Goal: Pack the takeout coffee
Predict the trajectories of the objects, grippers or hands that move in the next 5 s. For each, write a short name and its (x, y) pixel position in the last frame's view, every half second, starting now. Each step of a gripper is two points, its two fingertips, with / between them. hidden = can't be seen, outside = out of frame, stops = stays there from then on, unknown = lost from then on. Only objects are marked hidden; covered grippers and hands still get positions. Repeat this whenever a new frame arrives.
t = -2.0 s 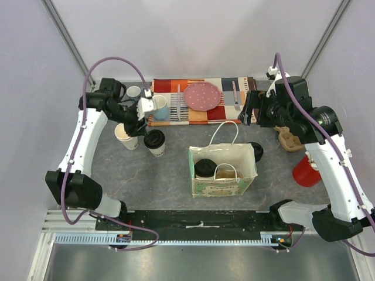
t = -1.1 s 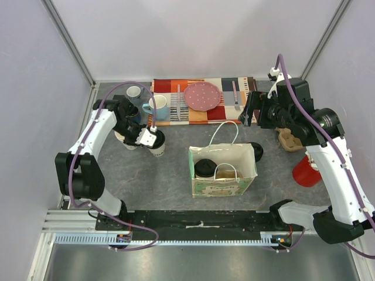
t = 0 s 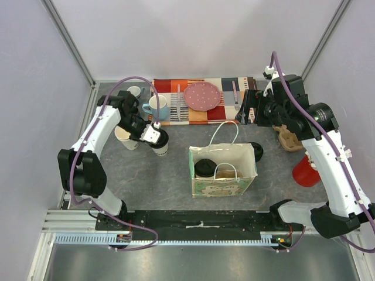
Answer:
white coffee cup with black lid: (159, 143) (159, 143) (159, 139) (163, 129) (185, 111) (208, 134) (220, 136) (229, 138) (234, 143) (232, 156) (229, 161)
robot's left gripper: (155, 138)/(152, 144) (155, 141)/(153, 145) (153, 143)/(152, 146) (157, 127)/(157, 127) (182, 103)/(182, 103) (202, 137)/(202, 137) (223, 142)/(223, 142) (219, 128)/(219, 128) (233, 147)/(233, 147) (235, 158)/(235, 158) (234, 165)/(234, 165)
robot's right gripper: (237, 118)/(259, 119) (237, 119)/(259, 120) (237, 118)/(259, 119) (237, 117)/(259, 118) (243, 114)/(265, 120) (251, 120)/(272, 129) (258, 126)/(278, 134) (263, 133)/(284, 141) (264, 136)/(285, 144) stops

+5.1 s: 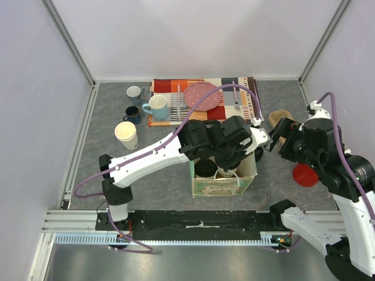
white coffee cup with black lid: (229, 162) (230, 166) hidden hidden hidden hidden (238, 175) stops
robot's left gripper: (234, 164)/(234, 164) (236, 170)/(236, 170) (239, 175)/(239, 175) (236, 177)/(236, 177) (235, 182)/(235, 183) (233, 180)/(236, 186) (233, 175)/(237, 185) (235, 170)/(239, 178) (229, 169)/(232, 175) (222, 166)/(225, 170) (227, 162)/(231, 169)
robot's right gripper: (262, 139)/(284, 147) (262, 144)/(285, 151) (269, 140)/(290, 151) (269, 139)/(291, 150) (269, 139)/(290, 150) (267, 138)/(289, 149) (264, 135)/(285, 145) (260, 132)/(282, 142) (257, 132)/(279, 141) (257, 132)/(278, 141) (261, 127)/(283, 137)

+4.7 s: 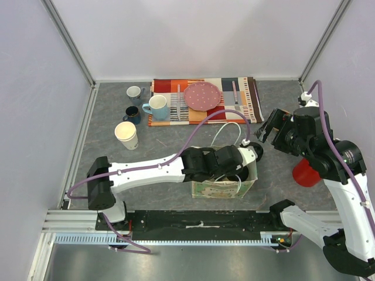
robot's left gripper: (223, 166)/(226, 171) (228, 156)/(233, 165) (210, 133)/(219, 147) (188, 122)/(201, 134) (163, 121)/(178, 129) (161, 123)/(176, 131) (159, 130)/(173, 138) (154, 132)/(169, 140) stops
robot's right gripper: (257, 132)/(278, 141) (269, 117)/(288, 124) (312, 131)/(330, 137) (311, 134)/(329, 138) (313, 136)/(330, 140) (316, 137)/(332, 140) (318, 137)/(332, 140) (312, 135)/(328, 138) (309, 137)/(322, 141) (309, 142)/(321, 145) (312, 144)/(315, 144)

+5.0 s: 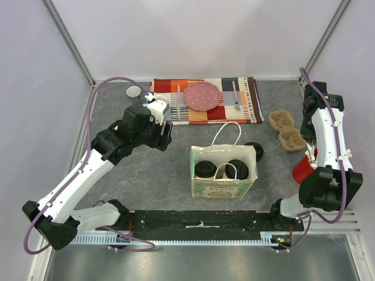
white wrapped straw: (313, 154) (319, 140) (301, 108) (249, 83) (217, 132) (230, 124) (230, 141) (234, 153) (227, 160) stops
robot's right gripper: (313, 144)/(315, 144) (323, 124)/(323, 124) (318, 97)/(318, 97) (278, 82)/(278, 82) (252, 120)/(252, 120) (255, 113)/(255, 113) (251, 141)/(251, 141) (248, 138)/(253, 140) (252, 90)/(268, 98) (297, 109)/(317, 115) (293, 153)/(312, 149)

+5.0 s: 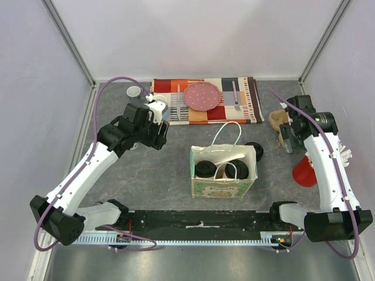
white wrapped straw: hidden hidden hidden hidden hidden hidden (267, 84) (224, 116) (229, 145) (228, 162) (234, 174)
robot's right gripper: (295, 152)/(313, 148) (297, 153)/(314, 149) (302, 150)/(315, 147) (307, 147)/(310, 146) (314, 133)/(314, 133) (325, 98)/(325, 98) (285, 62)/(285, 62) (251, 96)/(251, 96) (249, 123)/(249, 123) (238, 132)/(241, 133) (236, 106)/(249, 109)

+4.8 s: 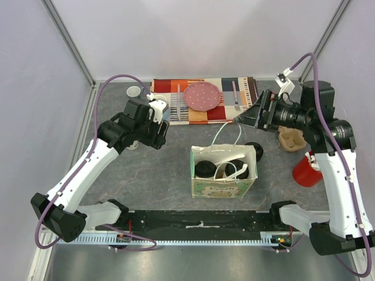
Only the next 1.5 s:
robot's left gripper: (152, 135)/(164, 141) (146, 119)/(163, 125) (144, 132)/(161, 138) (138, 146)/(155, 149)
robot's right gripper: (235, 120)/(247, 123) (258, 71)/(279, 77) (271, 116)/(294, 119) (264, 140)/(285, 142)

